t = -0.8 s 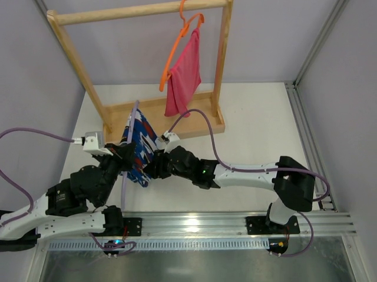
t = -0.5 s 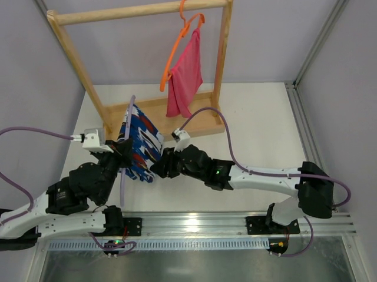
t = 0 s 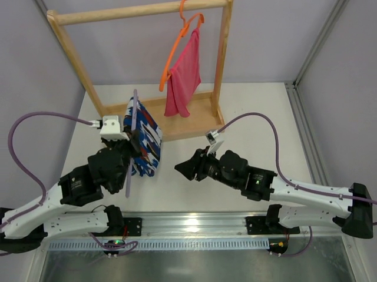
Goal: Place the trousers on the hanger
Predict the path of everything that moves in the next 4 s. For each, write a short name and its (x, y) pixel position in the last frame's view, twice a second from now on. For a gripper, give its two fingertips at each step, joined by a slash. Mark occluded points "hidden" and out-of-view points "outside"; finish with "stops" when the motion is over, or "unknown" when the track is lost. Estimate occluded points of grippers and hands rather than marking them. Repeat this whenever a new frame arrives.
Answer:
blue patterned trousers: (143, 139) (136, 133) (130, 110) (123, 83) (120, 76) (118, 76) (120, 77) (118, 76) (116, 75)
lavender hanger: (131, 143) (123, 131) (117, 106) (109, 76) (107, 67) (105, 65) (106, 64) (104, 63) (103, 63)
robot's left gripper: (135, 128)/(136, 128) (124, 115)/(126, 114) (114, 87)/(116, 86) (107, 53)/(109, 53) (106, 45)/(107, 44) (102, 43)/(103, 42) (94, 53)/(114, 41) (91, 99)/(114, 91) (131, 157)/(146, 155)
robot's right gripper: (176, 166)/(182, 164) (190, 167)/(198, 164) (202, 169)/(216, 165) (224, 170)/(235, 167) (241, 171)/(250, 169) (244, 171)/(253, 169) (240, 171)/(250, 169) (250, 169)/(262, 168) (256, 167)/(270, 168)

